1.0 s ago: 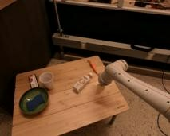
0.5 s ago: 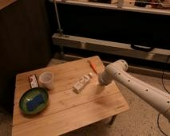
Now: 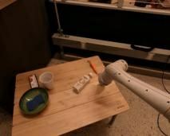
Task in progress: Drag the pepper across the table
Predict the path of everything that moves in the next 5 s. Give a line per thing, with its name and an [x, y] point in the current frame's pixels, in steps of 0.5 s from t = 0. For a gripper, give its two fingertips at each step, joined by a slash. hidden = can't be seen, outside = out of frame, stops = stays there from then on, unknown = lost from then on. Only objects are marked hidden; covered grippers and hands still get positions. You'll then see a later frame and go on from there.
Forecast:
robot's right gripper: [97, 77]/[97, 93] [97, 77]/[97, 93] [97, 76]/[97, 93] [98, 65]/[97, 81] [97, 59]/[99, 75] [97, 59]/[99, 75] [99, 59]/[95, 74] [101, 61]/[92, 72] [102, 59]/[90, 68] [102, 62]/[89, 65] [98, 62]/[85, 67]

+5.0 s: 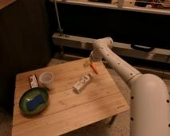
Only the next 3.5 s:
orange chili pepper: [93, 67] [93, 67] [93, 67] [93, 68] [92, 69] [88, 69] [79, 70] [74, 70]
robot's right gripper: [98, 62]/[85, 67] [100, 62]/[88, 67] [97, 63]/[85, 68] [94, 65]/[87, 68] [92, 67]/[90, 68] [87, 67]/[84, 68] [78, 68]/[76, 70] [68, 70]/[67, 71]

